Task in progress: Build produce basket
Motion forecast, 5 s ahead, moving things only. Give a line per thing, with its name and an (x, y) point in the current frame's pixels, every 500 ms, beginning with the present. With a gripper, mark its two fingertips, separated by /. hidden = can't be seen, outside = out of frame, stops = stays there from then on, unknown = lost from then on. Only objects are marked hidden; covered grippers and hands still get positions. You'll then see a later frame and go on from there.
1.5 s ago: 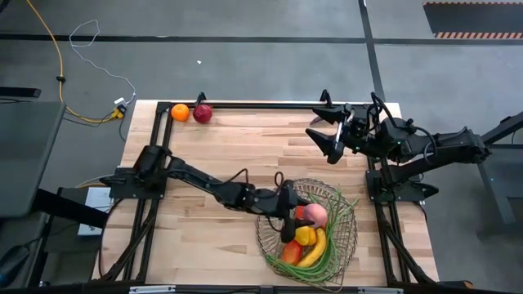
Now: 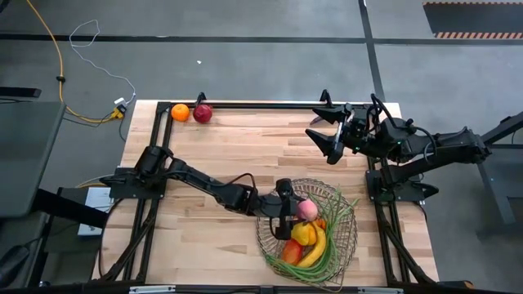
robot's left gripper: (305, 202)/(306, 219) (307, 200)/(307, 221) (307, 194)/(307, 218) (271, 138)/(276, 161) (239, 131)/(244, 150) (220, 126)/(222, 145) stops
robot's right gripper: (306, 130)/(312, 110) (306, 130)/(312, 110) (306, 130)/(312, 110) (304, 132)/(312, 111) (302, 139)/(310, 117) (301, 143)/(308, 122) (301, 143)/(308, 122) (301, 140)/(308, 123) (315, 125)/(332, 126) (323, 117)/(338, 127) (316, 113)/(328, 126)

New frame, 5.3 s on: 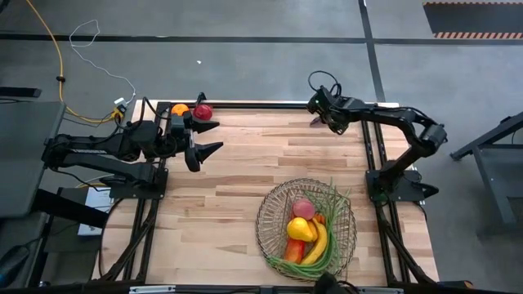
purple eggplant: (326, 116) (326, 116) (326, 116) (326, 116) (326, 116) (326, 116) hidden hidden hidden (317, 123) (317, 122)
robot's left gripper: (220, 124)/(223, 143) (219, 121)/(224, 140) (216, 116)/(223, 133) (215, 115)/(223, 131) (214, 113)/(223, 131) (213, 112)/(222, 128) (212, 112)/(222, 128) (216, 115)/(226, 130) (218, 118)/(226, 135) (216, 116)/(225, 133) (214, 113)/(224, 131)
robot's right gripper: (313, 112)/(326, 124) (328, 116)/(346, 122) (325, 119)/(327, 121) (313, 118)/(313, 118) (318, 122)/(318, 122) (319, 122)/(319, 122) (321, 120)/(321, 120) (323, 117)/(323, 117) (321, 119)/(321, 119) (307, 136)/(307, 136) (324, 121)/(324, 121)

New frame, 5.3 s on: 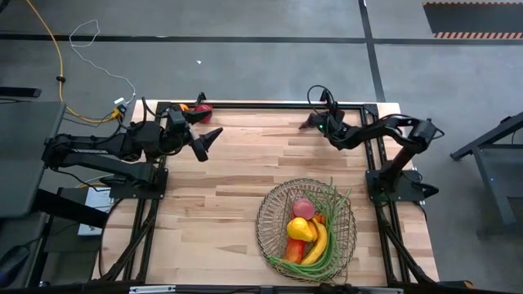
purple eggplant: (316, 120) (315, 120) (313, 119) (308, 122) (295, 142) (288, 157) stops
robot's left gripper: (212, 111)/(223, 128) (211, 110)/(223, 127) (211, 110)/(223, 127) (211, 110)/(223, 127) (211, 110)/(223, 127) (211, 110)/(223, 127) (211, 109)/(223, 127) (217, 117)/(225, 135) (224, 142)/(224, 156) (224, 152)/(224, 152) (224, 160)/(224, 160)
robot's right gripper: (322, 119)/(322, 119) (313, 120)/(313, 120) (310, 115)/(310, 115) (303, 121)/(303, 121) (286, 143)/(286, 143) (279, 148)/(279, 148) (287, 146)/(288, 146) (286, 144)/(300, 146) (283, 148)/(298, 151) stops

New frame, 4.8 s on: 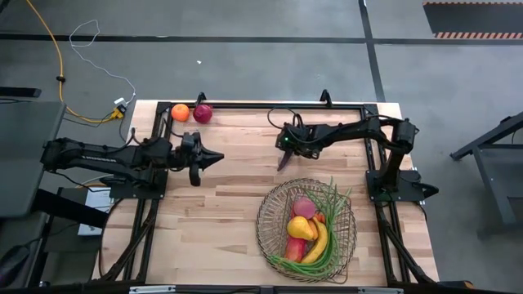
purple eggplant: (288, 154) (289, 154) (298, 156) (307, 157) (313, 158) (305, 154) (297, 150) (301, 157) (317, 185) (327, 243) (325, 242)
robot's left gripper: (224, 156)/(224, 156) (224, 160)/(224, 160) (224, 163)/(224, 163) (224, 161)/(224, 161) (221, 150)/(221, 151) (233, 153)/(233, 153) (239, 154)/(239, 155) (239, 153)/(239, 153) (239, 150)/(239, 150) stops
robot's right gripper: (283, 148)/(297, 153) (287, 151)/(297, 154) (290, 153)/(297, 155) (291, 144)/(297, 142) (308, 153)/(311, 150) (306, 143)/(307, 135) (293, 151)/(293, 142) (292, 151)/(292, 142) (310, 184)/(309, 177) (318, 237)/(324, 234) (319, 235)/(327, 234)

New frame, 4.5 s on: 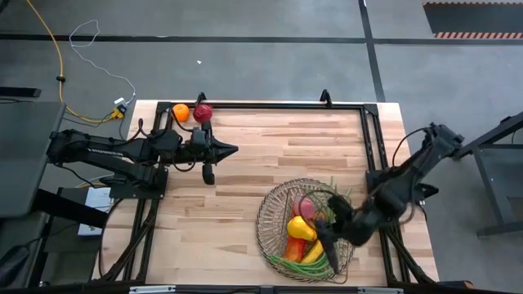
robot's left gripper: (239, 149)/(239, 149) (239, 149)/(239, 149) (238, 147)/(238, 148) (238, 146)/(238, 146) (238, 146)/(238, 146) (238, 147)/(238, 147) (227, 152)/(227, 152) (220, 143)/(220, 144) stops
robot's right gripper: (318, 237)/(324, 234) (319, 235)/(327, 234) (317, 233)/(325, 232) (319, 232)/(328, 231) (319, 235)/(336, 232) (316, 213)/(328, 205) (290, 167)/(293, 152) (292, 148)/(291, 130) (295, 155)/(294, 137) (310, 148)/(308, 131) (314, 146)/(313, 128)

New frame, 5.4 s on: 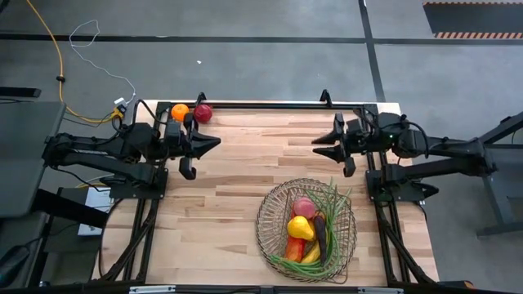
red pomegranate: (203, 114) (203, 114) (203, 114) (203, 114) (203, 114) (203, 114) (203, 114) (203, 115) (205, 116) (217, 108) (231, 120)
robot's left gripper: (221, 140)/(221, 141) (222, 141)/(222, 143) (221, 128)/(224, 143) (215, 105)/(227, 116) (196, 106)/(210, 111) (197, 105)/(211, 109) (196, 110)/(210, 113) (196, 112)/(211, 116) (198, 115)/(210, 117) (208, 108)/(218, 110) (231, 105)/(236, 113)

